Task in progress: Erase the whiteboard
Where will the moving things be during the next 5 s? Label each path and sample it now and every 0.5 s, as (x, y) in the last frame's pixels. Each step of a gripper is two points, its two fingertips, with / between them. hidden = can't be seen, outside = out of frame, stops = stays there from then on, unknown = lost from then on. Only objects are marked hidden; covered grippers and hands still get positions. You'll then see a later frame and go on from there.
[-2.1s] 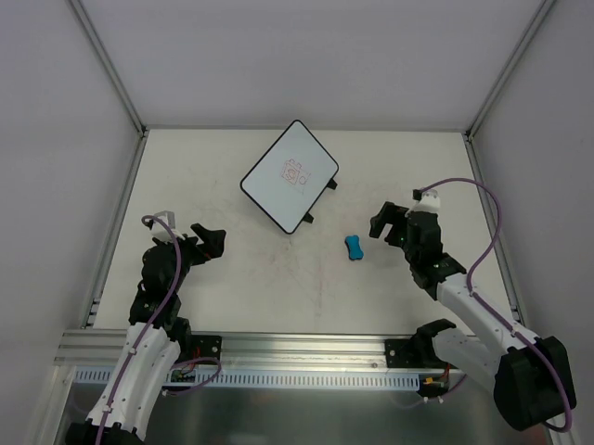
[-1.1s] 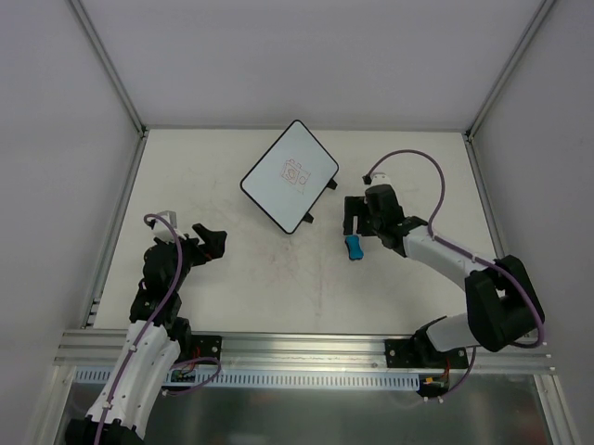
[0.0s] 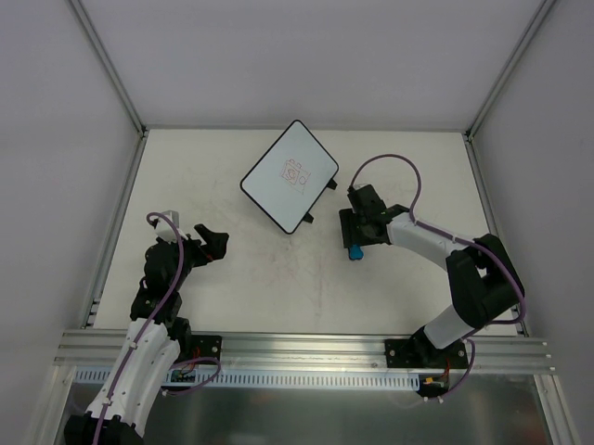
blue bone-shaped eraser: (354, 248) (354, 248) (354, 248) (354, 248) (354, 248) (354, 248) (354, 248) (354, 248) (352, 243) (344, 226) (335, 206)
left gripper: (196, 225)/(227, 235) (197, 225)/(228, 236) (198, 225)/(229, 236) (198, 225)/(229, 236) (198, 225)/(229, 236) (199, 225)/(229, 236) (199, 225)/(229, 236) (199, 225)/(229, 236) (199, 223)/(231, 234) (202, 216)/(238, 227) (205, 206)/(245, 216)
right gripper: (346, 248)/(360, 246) (346, 251)/(362, 248) (345, 252)/(363, 249) (345, 252)/(363, 249) (345, 252)/(363, 249) (345, 251)/(363, 249) (345, 251)/(363, 249) (347, 250)/(362, 248) (347, 246)/(359, 244) (341, 228)/(352, 228) (333, 208)/(342, 209)

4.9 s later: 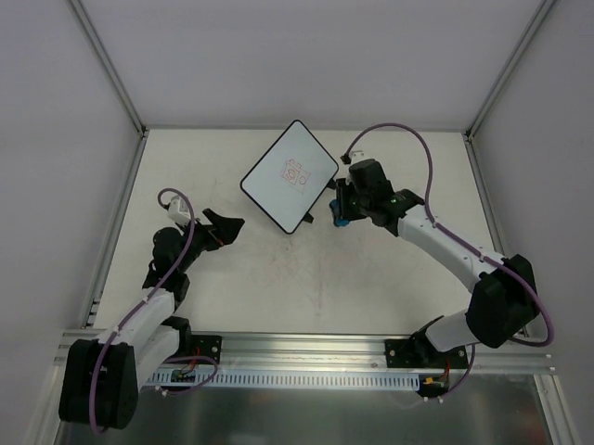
blue bone-shaped eraser: (339, 212) (320, 183) (303, 159) (291, 149) (286, 156) (284, 160) (282, 153) (280, 148) (286, 152) (299, 155) (305, 158)
left gripper: (204, 210)/(244, 221) (209, 189)/(249, 199) (212, 174)/(253, 184) (215, 171)/(254, 184) stops
right gripper: (337, 214)/(346, 215) (317, 183)/(328, 186) (299, 159)/(310, 162) (288, 147)/(298, 151) (283, 154)/(293, 159) (281, 158)/(291, 163) (279, 151)/(290, 155) (277, 146)/(287, 151) (284, 149)/(294, 154) (297, 151)/(306, 156) (302, 154)/(312, 159)

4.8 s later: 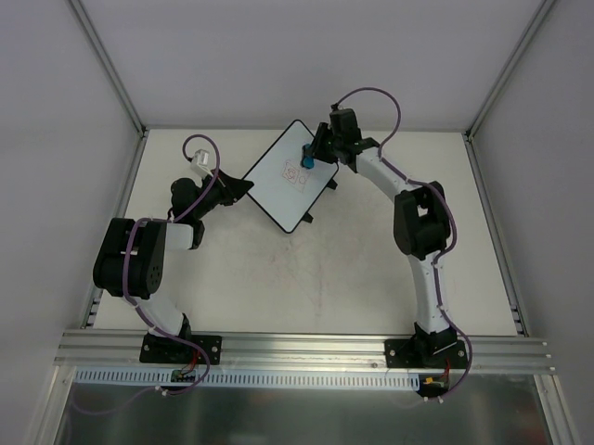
blue bone-shaped eraser: (307, 157) (303, 159) (299, 161) (277, 168) (275, 170) (288, 173) (304, 175) (315, 177) (291, 182) (277, 187) (294, 190)
right gripper: (304, 153)/(314, 158) (300, 156)/(310, 160) (296, 159)/(306, 163) (273, 168)/(284, 170) (272, 169)/(283, 172) (285, 170)/(295, 174) (301, 172)/(311, 177) (312, 174)/(321, 179) (289, 179)/(298, 184) (274, 185)/(284, 190) (292, 187)/(302, 192)

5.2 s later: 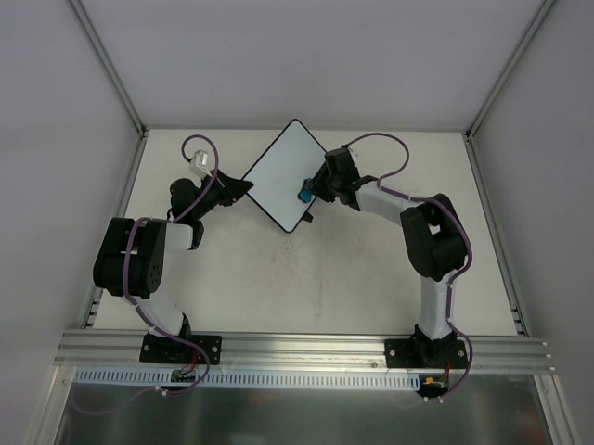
blue bone-shaped eraser: (306, 191) (309, 192) (315, 187) (319, 183) (331, 166) (357, 149) (372, 154) (357, 229) (357, 239) stops
right gripper: (304, 187)/(314, 193) (307, 188)/(316, 194) (312, 183)/(321, 189) (317, 179)/(326, 185) (328, 161)/(337, 168) (355, 145)/(364, 151) (369, 151)/(379, 156) (351, 228)/(363, 226) (349, 238)/(364, 237) (344, 243)/(365, 241) (340, 245)/(366, 242)

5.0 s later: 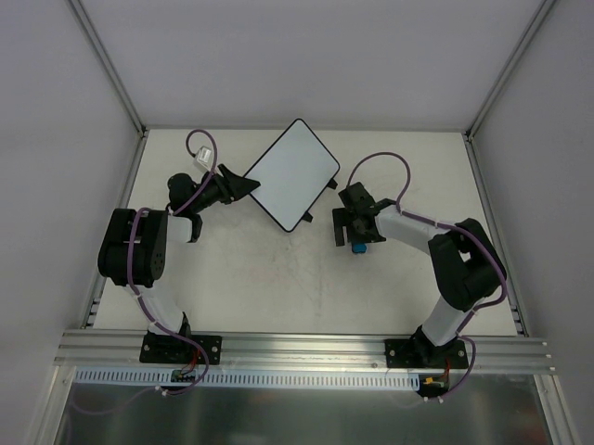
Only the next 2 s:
left gripper: (220, 165)/(260, 184) (216, 170)/(256, 187) (202, 190)/(244, 204) (202, 214)/(240, 229) (200, 226)/(237, 239)
right gripper: (340, 245)/(366, 242) (342, 238)/(360, 236) (358, 245)/(376, 245) (365, 264)/(382, 264) (366, 268)/(383, 269)

